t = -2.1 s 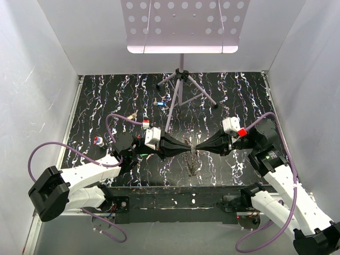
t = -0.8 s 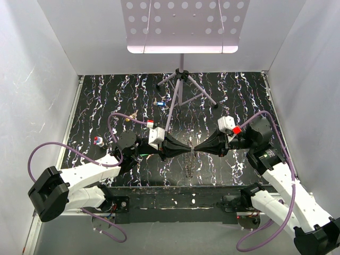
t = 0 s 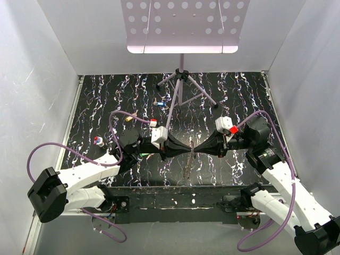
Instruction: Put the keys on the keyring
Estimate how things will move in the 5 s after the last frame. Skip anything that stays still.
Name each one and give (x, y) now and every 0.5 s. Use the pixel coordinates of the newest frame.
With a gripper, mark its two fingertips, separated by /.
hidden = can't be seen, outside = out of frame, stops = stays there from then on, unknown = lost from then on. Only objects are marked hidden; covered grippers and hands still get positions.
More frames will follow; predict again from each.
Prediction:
robot's left gripper: (191, 149)/(191, 150) (192, 149)/(192, 150) (191, 149)/(192, 150) (191, 148)/(191, 149) (191, 147)/(191, 148) (191, 145)/(191, 146) (191, 143)/(191, 144) (190, 142)/(190, 143) stops
robot's right gripper: (194, 150)/(194, 150) (194, 150)/(194, 150) (194, 150)/(194, 150) (194, 149)/(194, 149) (194, 149)/(194, 149) (194, 149)/(194, 149) (194, 148)/(194, 148) (194, 149)/(194, 147) (195, 152)/(194, 144) (192, 147)/(192, 140) (191, 144)/(191, 140)

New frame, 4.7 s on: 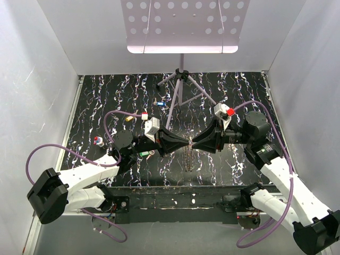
large metal keyring with small rings: (188, 154) (188, 153) (187, 153) (186, 154) (186, 154) (188, 155) (196, 162) (201, 164) stops
key with black tag: (192, 148) (192, 148) (192, 147) (191, 147) (191, 148) (191, 149) (201, 155) (207, 159) stops
robot's left gripper: (189, 141)/(189, 142) (188, 141)/(188, 142) (188, 140)/(188, 141) (187, 141)/(188, 142) (187, 140)/(187, 141) (186, 140)/(187, 144) (183, 128)/(188, 147) (195, 143)/(198, 163) (201, 146)/(204, 160) (204, 152)/(205, 157) (205, 153)/(206, 157)
robot's right gripper: (192, 145)/(192, 140) (190, 144)/(190, 141) (189, 143)/(189, 142) (188, 144)/(188, 142) (188, 143)/(188, 143) (189, 145)/(189, 145) (198, 153)/(198, 153) (204, 155)/(204, 155) stops

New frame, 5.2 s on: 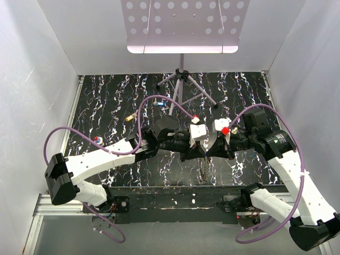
large metal keyring with small rings: (203, 164) (198, 165) (194, 160) (191, 154) (192, 153) (190, 153) stops
key with black tag: (209, 159) (204, 159) (198, 155) (195, 150) (195, 148) (195, 145) (195, 145) (194, 146) (193, 147) stops
robot's left gripper: (205, 155)/(205, 156) (201, 155)/(201, 156) (194, 153)/(195, 154) (192, 143)/(193, 144) (192, 142)/(192, 143) (192, 141)/(192, 142) (191, 141)/(191, 141) (190, 138)/(190, 139) (189, 139)/(189, 140) (190, 143)/(190, 144) (189, 143)/(190, 144)
robot's right gripper: (206, 154)/(206, 154) (205, 158)/(204, 152) (205, 154)/(204, 145) (199, 147)/(199, 139) (195, 143)/(195, 137) (195, 140)/(195, 140) (195, 141)/(195, 141) (192, 142)/(192, 142) (195, 146)/(195, 142) (193, 141)/(193, 139) (192, 143)/(192, 141)

